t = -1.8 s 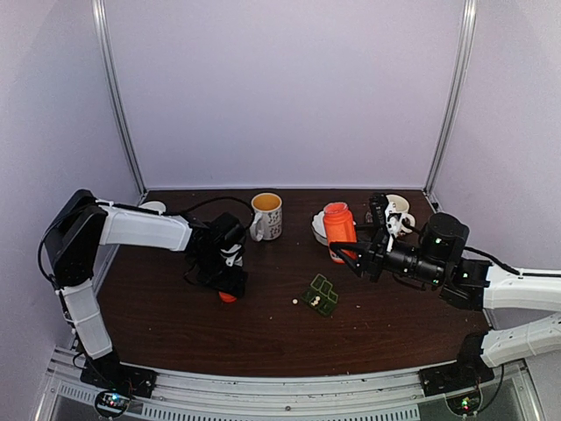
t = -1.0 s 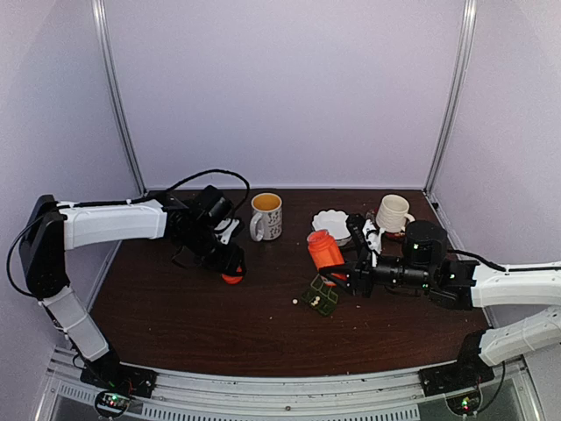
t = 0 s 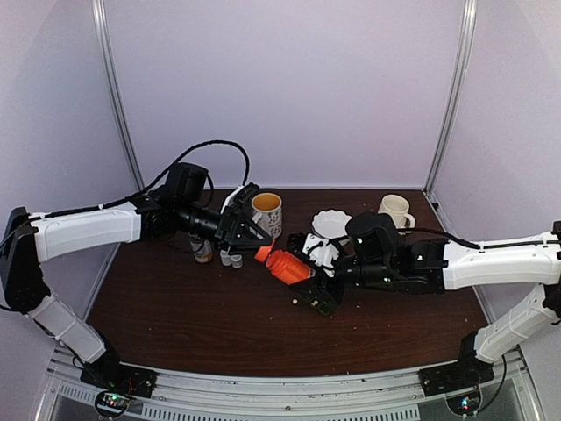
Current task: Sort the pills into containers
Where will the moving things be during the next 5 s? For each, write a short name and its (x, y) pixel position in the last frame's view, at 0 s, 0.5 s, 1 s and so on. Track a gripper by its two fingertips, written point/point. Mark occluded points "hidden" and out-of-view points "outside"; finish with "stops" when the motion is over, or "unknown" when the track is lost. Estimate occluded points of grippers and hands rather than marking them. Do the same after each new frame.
orange pill bottle: (292, 272) (291, 271) (290, 271) (291, 275) (291, 278) (289, 276) (297, 252) (298, 246) (295, 251) (291, 257) (288, 262)
orange bottle cap: (265, 251) (268, 256) (271, 260) (272, 260) (273, 260) (272, 255) (282, 233) (282, 234) (277, 242) (272, 250) (268, 257)
robot's left gripper: (267, 248)/(271, 242) (270, 254)/(274, 248) (274, 259)/(280, 252) (279, 254)/(284, 252) (280, 251)/(278, 266) (281, 252)/(274, 280) (255, 228)/(258, 252) (259, 245)/(266, 235) (264, 252)/(273, 235) (272, 260)/(280, 248) (269, 266)/(281, 252)
robot's right gripper: (291, 287)/(298, 266) (287, 282)/(295, 260) (294, 280)/(303, 258) (294, 282)/(302, 265) (288, 290)/(291, 278) (290, 289)/(291, 279) (297, 263)/(301, 248) (302, 263)/(310, 240) (294, 265)/(300, 241) (293, 269)/(298, 245) (295, 273)/(299, 249)

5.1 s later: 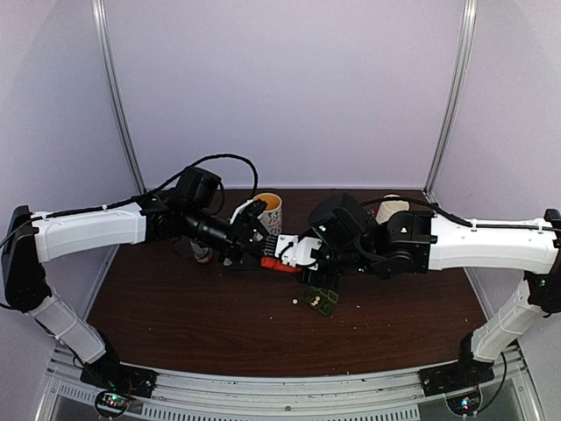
orange pill bottle: (288, 262) (288, 262) (289, 263) (286, 268) (279, 278) (280, 273) (285, 261) (290, 251) (291, 251) (288, 255) (281, 263)
orange bottle cap: (268, 257) (268, 257) (268, 257) (263, 262) (254, 270) (257, 266) (264, 256) (270, 247) (271, 248) (267, 251) (259, 256)
robot's left gripper: (269, 266)/(281, 252) (269, 266)/(281, 252) (270, 261)/(277, 252) (265, 263)/(270, 263) (256, 261)/(253, 286) (248, 241)/(249, 291) (243, 227)/(256, 232) (268, 253)/(275, 237) (270, 254)/(276, 242) (269, 254)/(275, 248) (255, 250)/(257, 261)
robot's right gripper: (295, 273)/(299, 249) (295, 272)/(299, 249) (295, 273)/(300, 249) (290, 281)/(292, 258) (282, 292)/(279, 273) (288, 288)/(288, 269) (298, 268)/(302, 245) (295, 264)/(301, 240) (295, 263)/(301, 238) (296, 266)/(300, 241) (284, 274)/(285, 250)

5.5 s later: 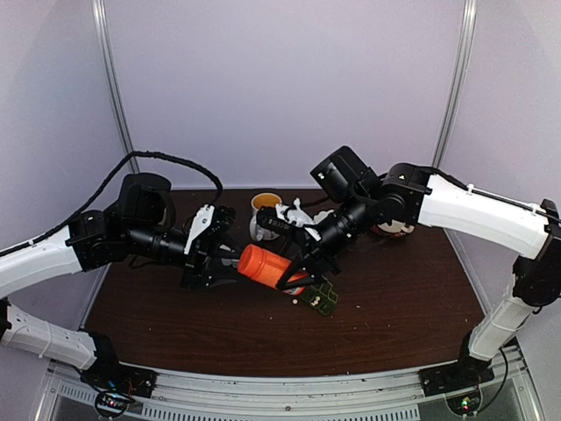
orange pill bottle: (274, 270) (283, 263) (295, 250) (289, 253) (288, 253) (287, 257) (281, 262) (281, 272) (283, 268) (284, 260) (286, 251)
orange bottle cap: (251, 261) (261, 252) (275, 242) (269, 249) (268, 248) (266, 253) (259, 254) (259, 263) (261, 260) (262, 253) (264, 245)
robot's left gripper: (248, 255)/(246, 278) (239, 229)/(243, 272) (257, 236)/(263, 233) (268, 253)/(274, 238) (270, 254)/(277, 242) (269, 259)/(276, 251) (259, 264)/(261, 272) (247, 241)/(250, 277) (245, 244)/(250, 281) (256, 223)/(267, 230) (266, 249)/(276, 244)
robot's right gripper: (279, 285)/(276, 266) (288, 276)/(290, 258) (300, 262)/(306, 239) (295, 264)/(300, 240) (294, 263)/(299, 238) (293, 269)/(297, 244) (287, 277)/(286, 255) (285, 288)/(283, 269) (285, 287)/(285, 267) (291, 268)/(296, 243) (290, 267)/(294, 242)

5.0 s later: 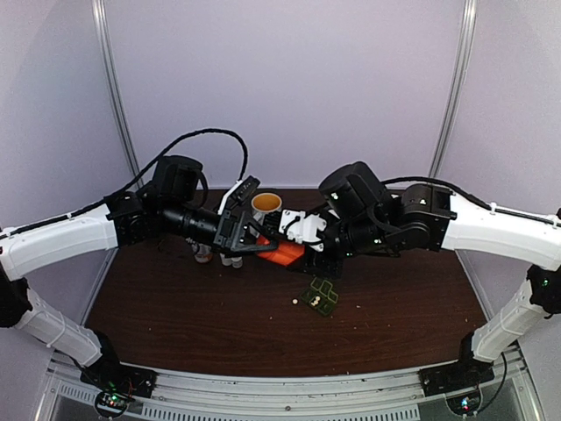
orange pill bottle: (286, 251) (284, 257) (283, 259) (285, 260) (284, 260) (284, 259) (238, 266) (177, 275) (162, 277) stops
orange bottle cap: (264, 245) (264, 251) (263, 254) (263, 254) (260, 251) (261, 250) hidden hidden hidden hidden (157, 267)
robot's left gripper: (267, 250)/(277, 245) (266, 254)/(277, 247) (266, 254)/(273, 249) (265, 256)/(272, 256) (261, 250)/(274, 259) (273, 256)/(280, 258) (237, 251)/(251, 255) (161, 280)/(177, 284) (153, 277)/(170, 281) (148, 270)/(177, 277) (194, 238)/(216, 249)
robot's right gripper: (289, 267)/(294, 242) (291, 271)/(295, 247) (291, 271)/(295, 246) (290, 276)/(292, 253) (287, 277)/(289, 255) (284, 275)/(287, 253) (294, 278)/(304, 234) (305, 252)/(329, 214) (299, 257)/(330, 233) (302, 270)/(334, 250) (319, 265)/(354, 248)

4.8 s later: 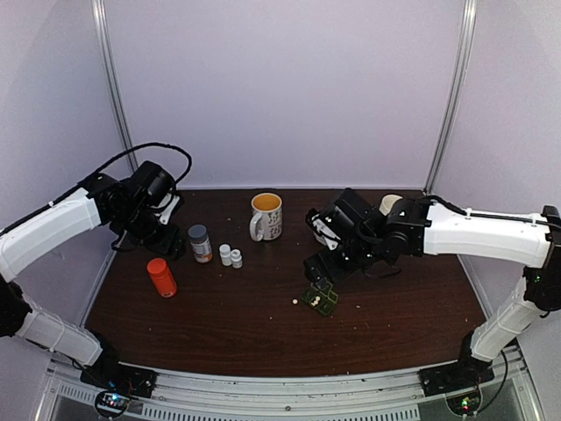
robot's left gripper: (157, 242)/(184, 252) (249, 261)/(264, 271) (283, 280)/(295, 288) (291, 292)/(302, 299) (290, 293)/(299, 300) (290, 296)/(298, 302) (292, 301)/(299, 306) (293, 301)/(297, 304) (291, 300)/(294, 303) (293, 288)/(297, 291) (308, 285)/(311, 288)
robot's right gripper: (308, 274)/(341, 254) (335, 246)/(372, 234) (350, 238)/(387, 229) (369, 228)/(405, 225) stops

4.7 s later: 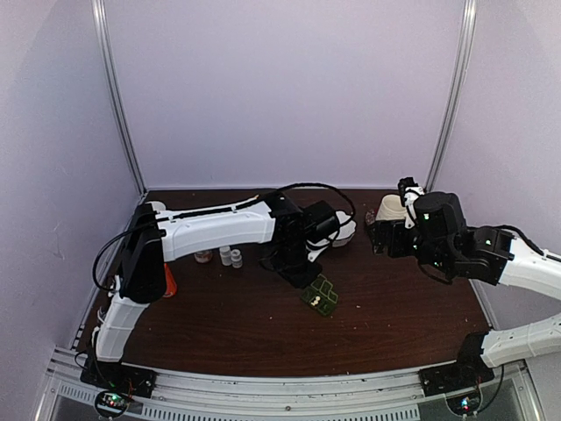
robot's left gripper: (299, 284)/(302, 287) (311, 287)/(315, 289) (316, 295)/(320, 297) (316, 297)/(320, 299) (314, 295)/(320, 299) (293, 284)/(299, 288) (289, 282)/(299, 288) (296, 284)/(305, 289) (296, 289)/(305, 293) (299, 294)/(305, 297) (300, 294)/(303, 295)
robot's right gripper: (369, 227)/(405, 225) (374, 226)/(410, 224) (375, 225)/(411, 224) (375, 225)/(411, 224) (375, 226)/(411, 224) (372, 243)/(402, 240) (347, 260)/(347, 260) (332, 277)/(332, 277) (334, 281)/(334, 281) (330, 282)/(330, 282) (324, 286)/(324, 286)

